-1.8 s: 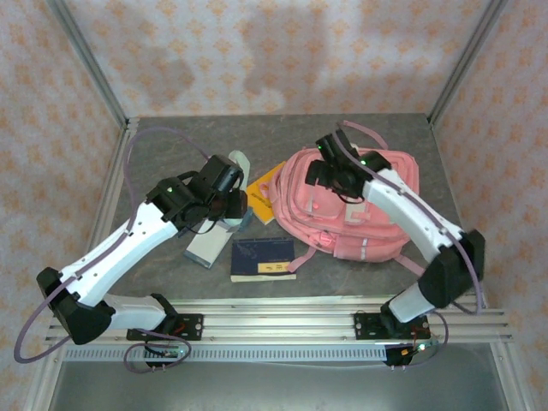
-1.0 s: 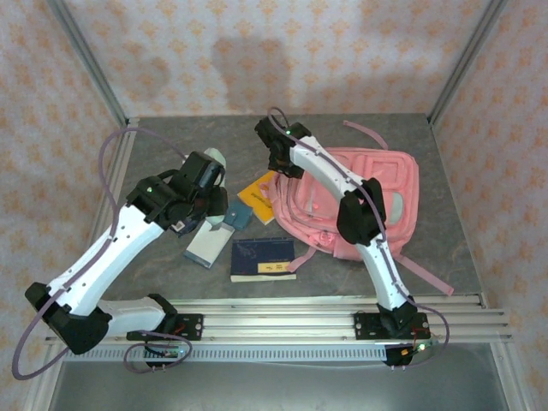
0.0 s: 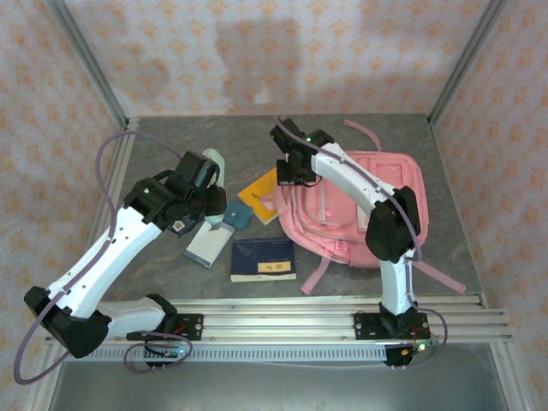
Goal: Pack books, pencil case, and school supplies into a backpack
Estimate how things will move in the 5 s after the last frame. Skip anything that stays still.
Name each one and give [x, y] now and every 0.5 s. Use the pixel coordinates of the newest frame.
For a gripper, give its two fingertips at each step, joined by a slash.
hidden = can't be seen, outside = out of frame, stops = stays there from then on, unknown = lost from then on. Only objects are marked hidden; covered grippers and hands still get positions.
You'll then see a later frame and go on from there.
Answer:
pink backpack: [353, 209] [355, 216] [356, 220] [356, 215] [354, 201] [351, 200] [365, 185] [365, 166] [367, 172] [371, 182] [370, 186]
pale green pencil case: [213, 187] [216, 189] [218, 190] [221, 186] [236, 163] [282, 149] hidden hidden hidden hidden hidden
robot's left gripper: [214, 205]/[224, 204] [217, 208]/[226, 208] [218, 208]/[227, 208] [221, 206]/[230, 206] [236, 185]/[245, 185] [286, 163]/[293, 161] [361, 182]/[366, 178] [378, 181]/[382, 174] [372, 203]/[391, 187] [355, 201]/[379, 190] [346, 198]/[370, 189]
robot's right gripper: [284, 185]/[284, 185] [285, 218]/[287, 218] [287, 218]/[287, 218] [300, 183]/[300, 183] [316, 134]/[316, 134] [312, 138]/[312, 138] [334, 106]/[334, 106] [319, 87]/[319, 87] [332, 112]/[332, 112] [356, 112]/[356, 112] [357, 114]/[357, 114]

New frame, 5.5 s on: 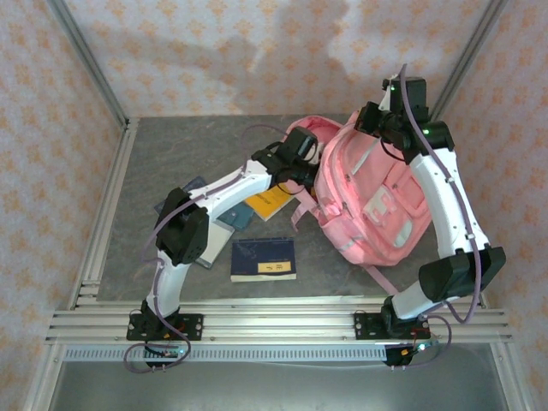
pink backpack: [366, 190] [365, 191] [358, 187] [355, 192] [353, 197] [350, 201] [353, 202] [343, 178] [350, 169] [375, 181] [377, 186]
robot's left gripper: [329, 192]/[353, 183] [332, 174]/[353, 161] [318, 161]/[338, 150] [328, 145]/[334, 141] [324, 142]/[333, 134] [264, 125]/[288, 115] [288, 154]/[291, 153] [270, 154]/[272, 152] [310, 168]/[312, 167] [299, 194]/[317, 189] [297, 182]/[315, 168]
robot's right gripper: [354, 117]/[354, 117] [347, 120]/[347, 120] [344, 121]/[344, 121] [337, 120]/[337, 120] [335, 126]/[335, 126] [334, 133]/[334, 133] [337, 136]/[337, 136] [345, 99]/[345, 99] [349, 85]/[349, 85] [339, 130]/[339, 130] [332, 161]/[332, 161]

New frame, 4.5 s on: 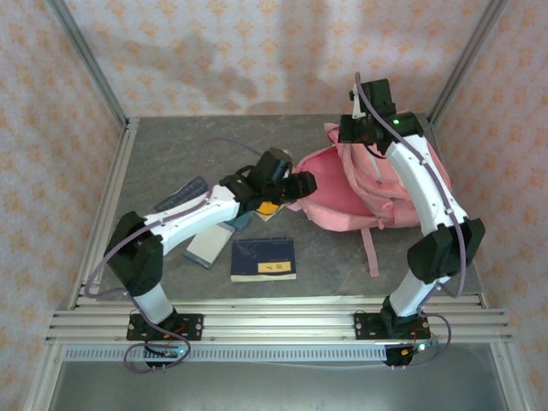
pink backpack: [375, 181] [377, 186] [380, 192] [381, 196] stops
robot's left gripper: [299, 194]/[316, 188] [297, 183]/[315, 169] [316, 175]/[330, 157] [339, 171]/[339, 170] [333, 176]/[341, 167] [268, 183]/[287, 174] [211, 246]/[228, 237] [191, 262]/[204, 250] [218, 242]/[236, 234] [255, 229]/[274, 229] [251, 236]/[270, 237]
robot's right gripper: [339, 130]/[339, 130] [332, 161]/[332, 161] [335, 180]/[335, 180] [327, 190]/[340, 181] [334, 198]/[350, 186] [309, 198]/[320, 188] [259, 233]/[270, 227] [221, 216]/[231, 212] [267, 239]/[277, 235] [274, 284]/[274, 284] [284, 256]/[284, 256]

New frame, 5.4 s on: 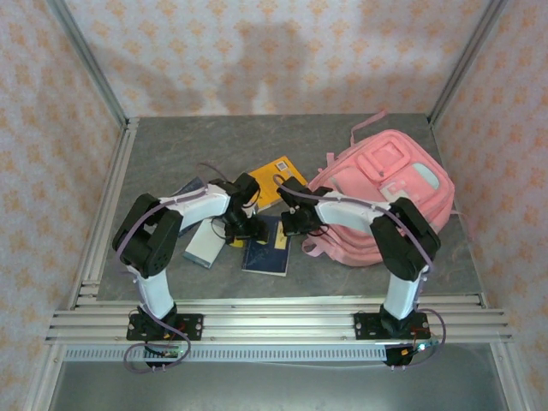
navy book with yellow label: [267, 245] [266, 245] [265, 244] [269, 240] [268, 233] [253, 221] [240, 216] [236, 212] [241, 209] stops
robot's left gripper: [246, 247]/[266, 245] [247, 247]/[266, 245] [249, 246]/[264, 243] [265, 237]/[272, 233] [267, 237]/[275, 233] [256, 230]/[259, 229] [235, 219]/[237, 218] [232, 216]/[235, 215] [241, 210]/[244, 209] stops
robot's right gripper: [287, 234]/[287, 234] [283, 251]/[289, 250] [281, 250]/[281, 250] [281, 250]/[281, 250] [281, 251]/[281, 251] [285, 233]/[292, 231] [311, 214]/[329, 204] [322, 205]/[322, 205] [311, 195]/[318, 191] [311, 210]/[318, 206] [314, 206]/[314, 206]

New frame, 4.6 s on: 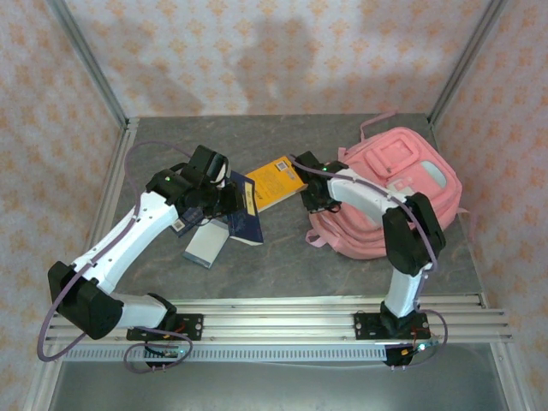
navy book with yellow label: [244, 208] [245, 207] [263, 201] [273, 198] [272, 200] [271, 202] [267, 208] [263, 211] [263, 210] [284, 205] [331, 200]
robot's left gripper: [242, 210]/[244, 209] [243, 209]/[245, 208] [272, 201]/[275, 201] [274, 202]/[276, 201] [275, 209]/[277, 209] [271, 206]/[274, 205] [266, 210]/[268, 209] [262, 211]/[265, 211] [261, 214]/[263, 213] [279, 205]/[282, 204] [333, 202]/[335, 201]
robot's right gripper: [311, 211]/[317, 208] [316, 202]/[316, 202] [325, 194]/[325, 194] [321, 198]/[321, 198] [310, 209]/[310, 209] [304, 206]/[319, 205] [303, 214]/[315, 211] [306, 211]/[312, 210] [310, 209]/[310, 209] [320, 197]/[320, 197] [332, 178]/[332, 178]

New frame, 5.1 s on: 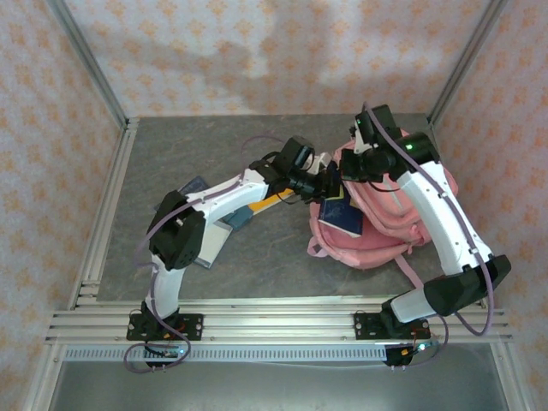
pink backpack: [383, 198] [382, 196] [375, 198] [366, 201] [364, 198] [368, 194] [396, 189] stops
navy book with yellow label: [342, 199] [364, 190] [363, 194] [357, 200] [354, 198] [352, 195] hidden hidden hidden hidden hidden
robot's left gripper: [342, 200]/[344, 199] [368, 197]/[370, 196] [370, 200]/[388, 191] [331, 205]/[351, 200] [290, 204]/[310, 201] [327, 209]/[347, 207] [312, 192]/[322, 189] [230, 206]/[249, 196] [241, 205]/[258, 197] [246, 215]/[252, 212] [248, 219]/[248, 219]
robot's right gripper: [335, 175]/[335, 175] [340, 168]/[340, 168] [343, 167]/[343, 167] [346, 169]/[346, 169] [327, 171]/[327, 171] [354, 168]/[354, 168] [364, 173]/[364, 173] [352, 184]/[365, 183] [353, 181]/[370, 179] [363, 184]/[380, 183] [356, 186]/[370, 185]

